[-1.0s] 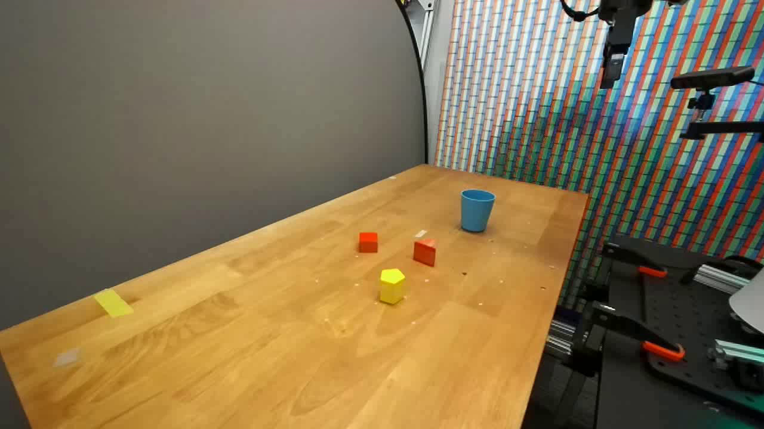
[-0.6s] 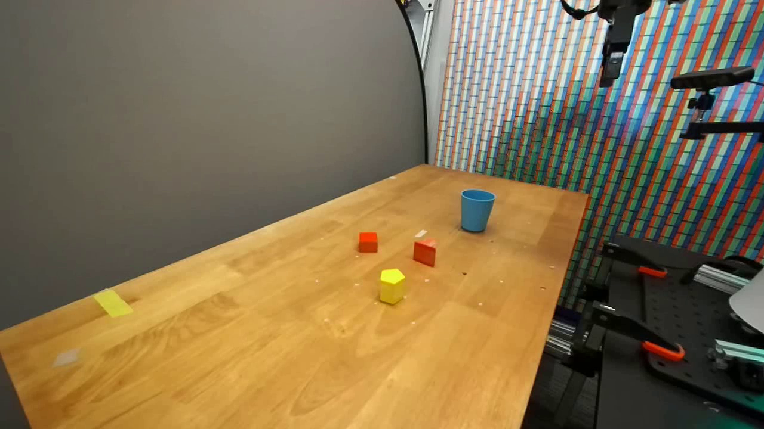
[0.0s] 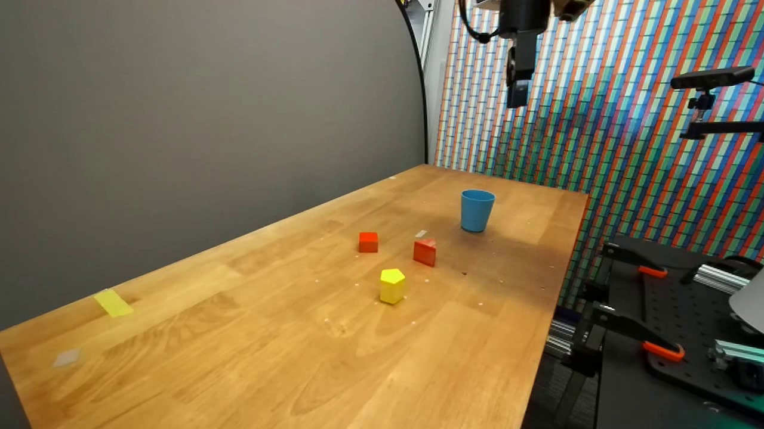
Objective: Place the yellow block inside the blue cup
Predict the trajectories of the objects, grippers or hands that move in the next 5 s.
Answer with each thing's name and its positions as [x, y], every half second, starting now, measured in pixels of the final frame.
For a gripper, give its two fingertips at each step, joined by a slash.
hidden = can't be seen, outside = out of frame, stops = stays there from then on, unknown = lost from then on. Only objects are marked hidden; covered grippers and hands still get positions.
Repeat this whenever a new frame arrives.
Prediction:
yellow block: [392, 286] [392, 286] [392, 286] [392, 286] [392, 286] [392, 286] [392, 286] [394, 281] [402, 266] [417, 193] [446, 157]
gripper: [514, 108]/[520, 107] [438, 171]/[439, 176] [407, 234]/[408, 244] [397, 283]/[397, 301] [375, 288]/[372, 315] [379, 287]/[372, 318] [386, 281]/[375, 313] [391, 283]/[383, 303] [403, 267]/[394, 281] [419, 196]/[407, 205] [450, 162]/[437, 167]

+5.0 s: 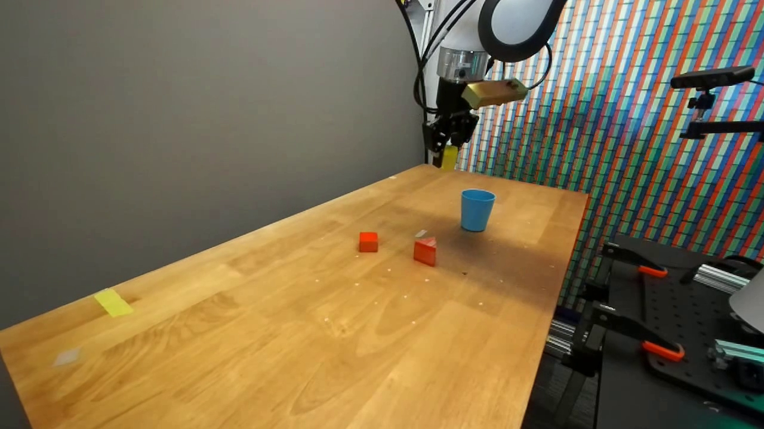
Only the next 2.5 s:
yellow block: [446, 157] [457, 170] [468, 182] hidden hidden hidden
gripper: [450, 162]/[437, 167] [469, 176]/[455, 178] [477, 193]/[462, 195] [486, 191]/[463, 194] [488, 184]/[458, 187] [501, 144]/[476, 149]

